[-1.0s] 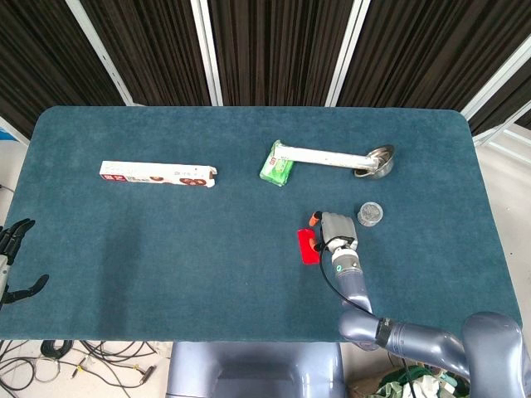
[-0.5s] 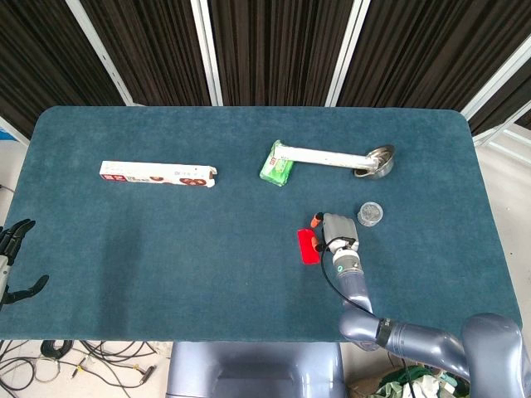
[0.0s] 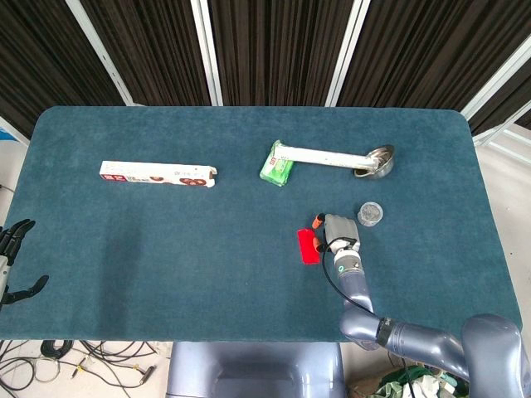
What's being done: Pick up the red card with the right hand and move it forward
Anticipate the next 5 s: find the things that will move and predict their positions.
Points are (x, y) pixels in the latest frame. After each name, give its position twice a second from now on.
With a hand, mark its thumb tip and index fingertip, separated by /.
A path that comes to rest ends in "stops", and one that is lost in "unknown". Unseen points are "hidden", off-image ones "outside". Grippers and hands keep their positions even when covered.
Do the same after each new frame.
right robot hand: (315, 239)/(314, 227) (314, 240)/(313, 229) (312, 242)/(311, 231) (308, 244)/(307, 232) (305, 243)/(304, 231) (308, 238)/(306, 227) (312, 237)/(310, 227) (312, 239)/(311, 229) (310, 238)/(309, 230) stops

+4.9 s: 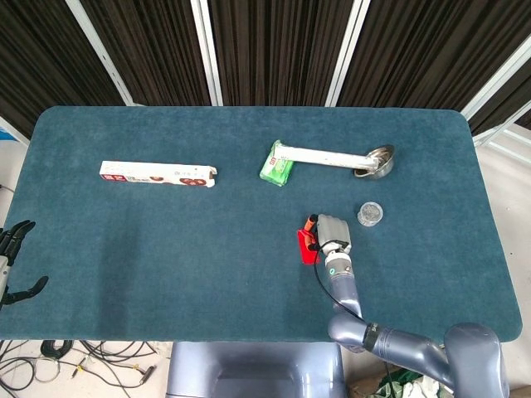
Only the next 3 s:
red card: (308, 246) (308, 247) (308, 248) (303, 250) (297, 248) (300, 221) (295, 202)
right robot hand: (307, 237)/(306, 231) (304, 238)/(304, 232) (302, 239)/(301, 235) (296, 242)/(295, 238) (294, 246)/(293, 242) (302, 219)/(300, 215) (298, 197)/(295, 193)

